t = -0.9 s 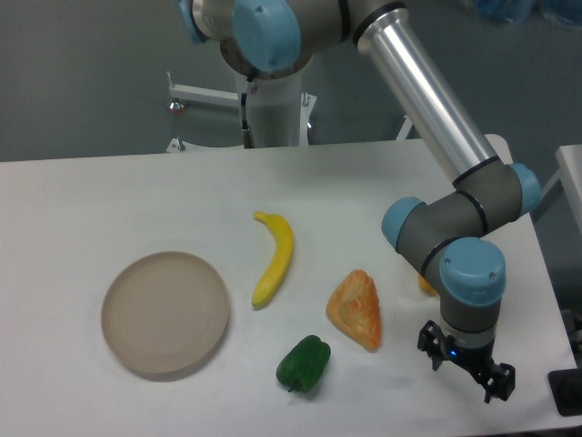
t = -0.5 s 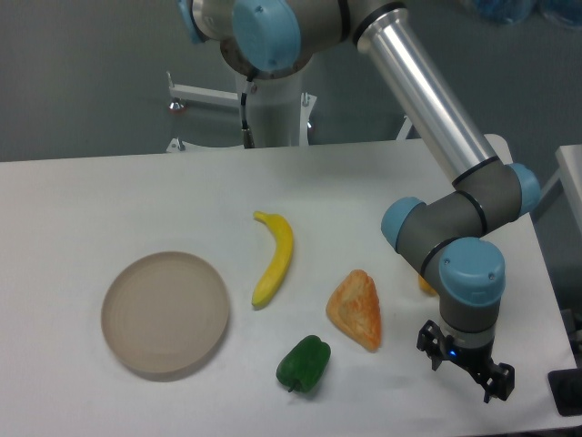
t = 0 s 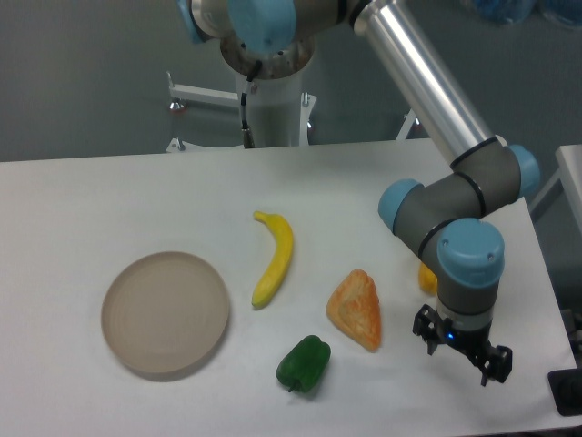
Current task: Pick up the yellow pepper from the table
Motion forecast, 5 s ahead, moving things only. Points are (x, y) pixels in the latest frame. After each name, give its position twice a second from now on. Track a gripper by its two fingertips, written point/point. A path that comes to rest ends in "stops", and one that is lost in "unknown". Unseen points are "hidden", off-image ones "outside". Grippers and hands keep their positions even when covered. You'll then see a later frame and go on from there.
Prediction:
yellow pepper: (439, 269) (439, 269) (439, 269) (439, 269) (439, 269) (440, 269) (444, 270) (448, 275) (440, 280) (428, 286) (421, 289)
gripper: (486, 382)/(436, 353) (482, 300)/(433, 275) (497, 261)/(450, 241) (489, 254)/(443, 233) (473, 263)/(430, 241) (464, 263)/(432, 245) (465, 262)/(435, 246) (470, 269)/(439, 253) (465, 267)/(435, 253) (446, 274)/(414, 261) (441, 280)/(409, 267)

